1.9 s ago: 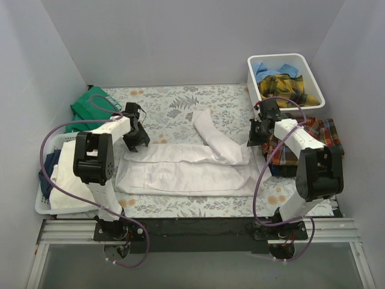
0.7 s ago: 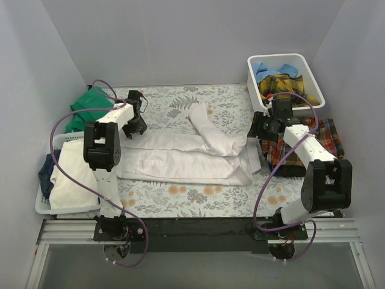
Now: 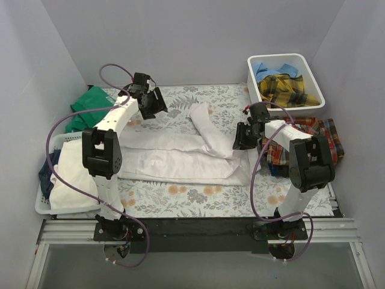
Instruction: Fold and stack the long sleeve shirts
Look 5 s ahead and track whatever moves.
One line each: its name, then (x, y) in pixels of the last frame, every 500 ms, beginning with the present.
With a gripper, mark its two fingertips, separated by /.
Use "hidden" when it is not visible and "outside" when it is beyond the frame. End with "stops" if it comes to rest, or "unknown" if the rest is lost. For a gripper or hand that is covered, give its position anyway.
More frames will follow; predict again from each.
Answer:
white long sleeve shirt: (189, 154) (189, 154) (189, 154) (189, 154) (189, 154) (188, 155) (187, 158) (186, 159) (187, 161) stops
robot's left gripper: (156, 117)/(168, 111) (189, 116)/(200, 111) (199, 114)/(214, 111) (199, 113)/(201, 113) (198, 112)/(200, 112) (201, 106)/(203, 106) (202, 138)/(204, 139) (196, 163)/(200, 165) (187, 169)/(201, 173) (182, 167)/(198, 167) (181, 178)/(195, 179)
robot's right gripper: (233, 148)/(240, 149) (236, 138)/(242, 138) (236, 145)/(242, 145) (236, 145)/(242, 145) (235, 144)/(241, 145) (234, 144)/(240, 144) (230, 137)/(236, 138) (226, 141)/(232, 142) (228, 165)/(234, 165) stops

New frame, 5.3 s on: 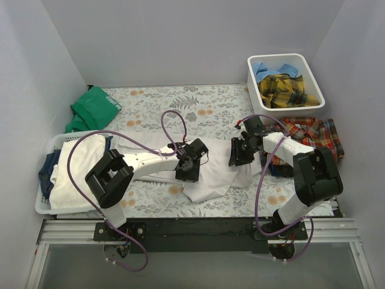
robot's left gripper: (185, 180)/(194, 180) (188, 172)/(189, 172) (180, 154)/(181, 154) (181, 131)/(183, 131) (173, 128)/(175, 128) (161, 125)/(163, 125) (172, 127)/(174, 127) (169, 123)/(172, 122) (162, 122)/(172, 119) (147, 129)/(162, 124) (158, 137)/(167, 134)
robot's right gripper: (229, 164)/(236, 164) (230, 164)/(236, 164) (231, 165)/(237, 165) (233, 154)/(239, 154) (233, 144)/(239, 145) (231, 150)/(237, 150) (227, 145)/(233, 144) (221, 158)/(227, 157) (221, 158)/(227, 157) (228, 163)/(234, 163) (228, 163)/(235, 163)

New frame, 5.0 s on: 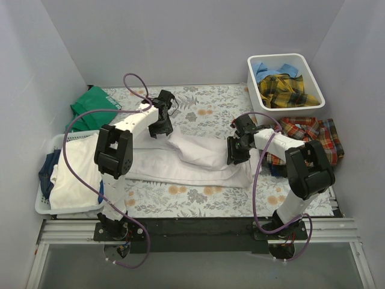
robot's left gripper: (157, 138)/(166, 135) (159, 145)/(166, 143) (161, 143)/(163, 142) (157, 141)/(164, 138) (161, 139)/(167, 137) (162, 143)/(166, 141) (162, 142)/(163, 142) (156, 138)/(158, 137) (137, 122)/(138, 121) (121, 101)/(123, 100) (124, 104)/(126, 104)
robot's right gripper: (228, 163)/(235, 163) (228, 163)/(235, 163) (228, 163)/(235, 163) (229, 163)/(235, 163) (229, 163)/(235, 163) (229, 163)/(235, 163) (229, 163)/(235, 163) (229, 163)/(235, 163) (229, 163)/(235, 163) (229, 160)/(234, 161) (223, 140)/(232, 139)

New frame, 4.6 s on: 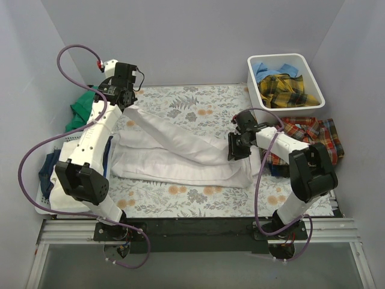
robot's left gripper: (122, 102)/(123, 102) (124, 104)/(125, 103) (122, 101)/(123, 100) (122, 101)/(123, 101) (123, 95)/(124, 94) (131, 98)/(132, 97) (137, 114)/(138, 114) (138, 114)/(139, 114) (137, 114)/(138, 113) (136, 113)/(137, 113) (132, 104)/(133, 103)
robot's right gripper: (229, 159)/(235, 159) (219, 139)/(229, 138) (213, 148)/(223, 146) (213, 155)/(217, 154) (216, 151)/(216, 151) (220, 167)/(228, 164) (212, 153)/(220, 150) (199, 157)/(205, 154) (202, 159)/(210, 155) (199, 159)/(201, 158) (203, 161)/(203, 161)

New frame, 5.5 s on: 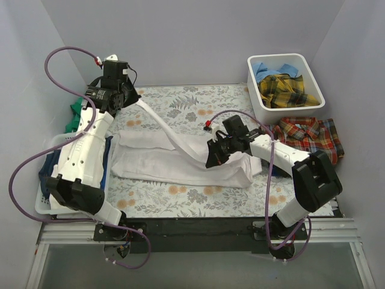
robot's left gripper: (133, 97)/(135, 97) (137, 109)/(138, 108) (144, 119)/(146, 119) (141, 107)/(142, 106) (135, 116)/(136, 116) (141, 138)/(142, 137) (135, 121)/(136, 121) (139, 119)/(140, 119) (141, 122)/(142, 121) (142, 122)/(143, 122) (139, 118)/(140, 118)
robot's right gripper: (206, 166)/(206, 166) (209, 173)/(209, 173) (210, 174)/(212, 173) (218, 176)/(220, 176) (219, 175)/(220, 175) (220, 174)/(222, 173) (221, 164)/(225, 163) (192, 153)/(199, 148) (179, 159)/(187, 152) (185, 160)/(185, 159) (189, 157)/(189, 157)

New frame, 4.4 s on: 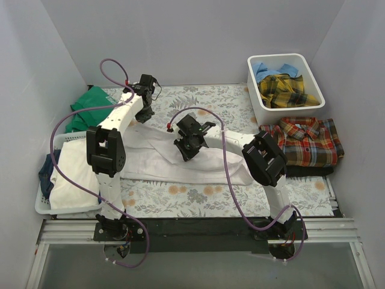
robot's left gripper: (142, 122)/(143, 121) (140, 118)/(141, 118) (132, 125)/(133, 125) (118, 139)/(119, 139) (121, 135)/(122, 135) (115, 134)/(123, 131) (155, 135)/(164, 134) (177, 146)/(186, 145) (174, 160)/(183, 160) (168, 161)/(177, 161) (173, 145)/(183, 144)
robot's right gripper: (185, 160)/(185, 159) (188, 157)/(189, 157) (189, 169)/(189, 169) (188, 171)/(192, 166) (203, 153)/(211, 150) (206, 157)/(213, 154) (225, 160)/(232, 158) (235, 171)/(240, 170) (242, 174)/(247, 174) (243, 161)/(248, 161) (236, 148)/(241, 148)

